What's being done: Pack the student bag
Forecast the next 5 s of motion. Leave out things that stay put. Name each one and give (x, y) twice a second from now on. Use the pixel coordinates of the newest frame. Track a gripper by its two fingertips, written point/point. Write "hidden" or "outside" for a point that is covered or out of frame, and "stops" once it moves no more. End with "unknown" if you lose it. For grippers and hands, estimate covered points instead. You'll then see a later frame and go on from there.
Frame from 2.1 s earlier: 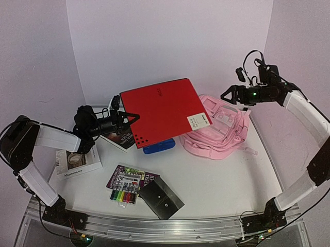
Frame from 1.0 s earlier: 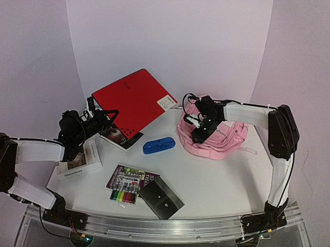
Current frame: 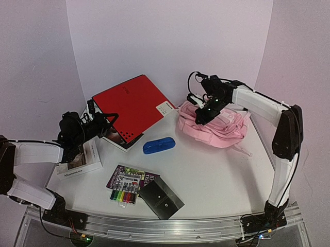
red binder: (135, 108) (135, 108) (136, 109) (137, 110) (138, 114) (160, 130) (176, 131) (185, 128) (193, 125) (198, 124) (198, 125)
pink backpack: (214, 124) (212, 131) (212, 130) (212, 129) (212, 128) (213, 127) (211, 128) (208, 129) (206, 131) (207, 133) (208, 133)
blue pencil case: (159, 146) (159, 146) (159, 146) (159, 146) (159, 146) hidden (155, 146) (153, 147) stops
robot's left gripper: (116, 115)/(116, 114) (116, 115)/(116, 115) (117, 115)/(117, 115) (117, 115)/(117, 115) (118, 119)/(118, 119) (139, 134)/(140, 134) (157, 127)/(157, 127) (164, 126)/(164, 125) (177, 125)/(178, 125) (182, 125)/(183, 125) (182, 127)/(182, 126)
robot's right gripper: (197, 122)/(197, 122) (196, 140)/(196, 140) (195, 141)/(198, 141) (198, 138)/(198, 138) (201, 103)/(202, 103) (203, 98)/(203, 98) (200, 96)/(200, 96) (197, 96)/(197, 96) (196, 96)/(196, 96) (192, 99)/(192, 99) (189, 103)/(189, 103)

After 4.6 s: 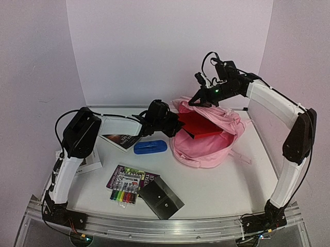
red binder: (199, 123) (197, 126) (198, 128) (198, 130) (197, 135) (201, 134) (199, 138) (196, 136) (198, 134) (200, 132) (199, 130)
robot's left gripper: (183, 125)/(183, 124) (183, 125)/(183, 125) (181, 130)/(181, 130) (182, 129)/(185, 121) (180, 136)/(185, 129) (187, 134)/(190, 126) (180, 144)/(189, 129) (180, 140)/(188, 130) (187, 137)/(187, 136) (189, 134)/(189, 133) (187, 136)/(187, 135)
robot's right gripper: (189, 104)/(189, 104) (189, 102)/(189, 102) (190, 103)/(190, 103) (192, 100)/(192, 100) (195, 94)/(195, 94) (192, 99)/(192, 99) (195, 96)/(195, 96) (196, 93)/(196, 93) (194, 94)/(194, 94) (192, 97)/(192, 97) (197, 95)/(197, 95)

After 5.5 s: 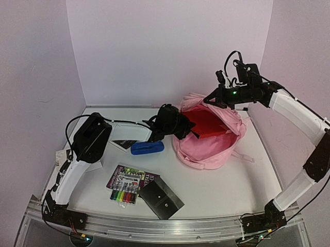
red binder: (205, 122) (202, 141) (200, 142) (201, 141) (204, 137) (203, 136) (202, 130) (207, 134) (210, 138) (210, 139) (211, 141)
pink backpack: (208, 132) (211, 138) (212, 138) (213, 138) (216, 139) (216, 138) (214, 137) (214, 137) (214, 138) (214, 139) (216, 142)
robot's left gripper: (193, 125)/(193, 124) (179, 141)/(188, 129) (178, 145)/(185, 135) (177, 144)/(181, 138) (189, 138)/(189, 138) (185, 139)/(185, 138) (187, 132)/(187, 131) (196, 136)/(198, 133) (185, 142)/(201, 130) (164, 130)/(181, 125) (167, 143)/(180, 142)
robot's right gripper: (204, 100)/(204, 100) (206, 91)/(206, 91) (207, 90)/(207, 90) (206, 93)/(206, 93) (205, 96)/(205, 96) (208, 96)/(208, 96) (208, 95)/(208, 95) (209, 94)/(209, 94) (212, 93)/(212, 93) (211, 94)/(211, 94) (206, 115)/(206, 115)

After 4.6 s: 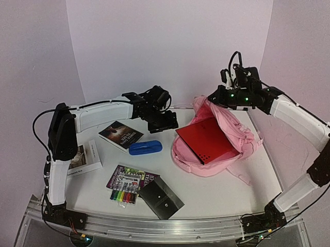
pink backpack: (214, 139) (217, 142) (217, 143) (217, 140) (213, 139) (212, 138) (211, 137) (208, 140) (204, 139) stops
robot's left gripper: (163, 130)/(178, 127) (168, 146)/(180, 146) (177, 146)/(177, 146) (178, 139)/(178, 139) (177, 134)/(177, 134) (177, 129)/(177, 129) (176, 126)/(176, 126) (169, 130)/(169, 130) (164, 124)/(165, 124) stops
robot's right gripper: (210, 98)/(210, 98) (205, 119)/(205, 119) (208, 125)/(208, 125) (208, 138)/(214, 135) (199, 104)/(213, 99) (189, 107)/(199, 106) (174, 110)/(185, 109) (182, 124)/(192, 119) (184, 124)/(193, 119) (166, 137)/(177, 132) (175, 131)/(176, 131)

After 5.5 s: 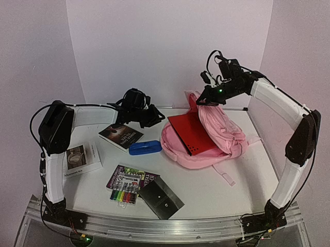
red binder: (197, 132) (198, 133) (199, 135) (200, 136) (200, 133) (200, 136) (207, 133) (209, 136) (210, 140) (210, 142) (209, 144)
pink backpack: (204, 135) (205, 136) (206, 137) (207, 138) (207, 137) (205, 136) (208, 134) (210, 136) (213, 139) (213, 140) (212, 142)
robot's left gripper: (160, 120)/(164, 117) (166, 122)/(171, 115) (173, 139)/(177, 131) (179, 137)/(181, 132) (182, 132)/(183, 128) (183, 136)/(183, 135) (191, 128)/(191, 128) (178, 140)/(187, 132) (160, 124)/(172, 120) (168, 130)/(178, 129) (168, 134)/(177, 136)
robot's right gripper: (197, 103)/(197, 103) (193, 109)/(194, 109) (192, 107)/(192, 107) (190, 106)/(190, 106) (189, 105)/(190, 105) (189, 101)/(189, 101) (188, 100)/(188, 100) (188, 103)/(189, 103) (192, 117)/(193, 117) (196, 111)/(196, 111) (196, 110)/(196, 110)

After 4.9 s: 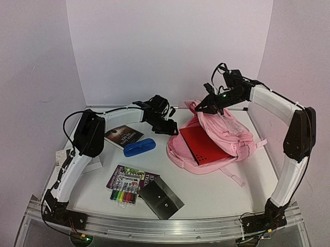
pink backpack: (212, 141) (211, 143) (211, 143) (208, 143) (208, 143) (208, 143) (209, 143) (210, 143) (211, 144) (215, 145) (219, 145)
robot's left gripper: (168, 133)/(177, 134) (171, 139)/(176, 140) (173, 135)/(173, 135) (165, 130)/(175, 129) (189, 152)/(199, 160) (188, 158)/(199, 168) (192, 166)/(195, 168) (198, 164)/(198, 164) (184, 144)/(195, 146) (125, 139)/(144, 133) (88, 160)/(106, 146)
robot's right gripper: (196, 110)/(196, 110) (197, 113)/(197, 113) (198, 115)/(198, 115) (197, 109)/(197, 109) (196, 107)/(196, 108) (196, 108)/(196, 108) (196, 108)/(196, 108) (196, 109)/(196, 110) (197, 113)/(197, 113) (199, 123)/(200, 123) (190, 113)/(201, 119)

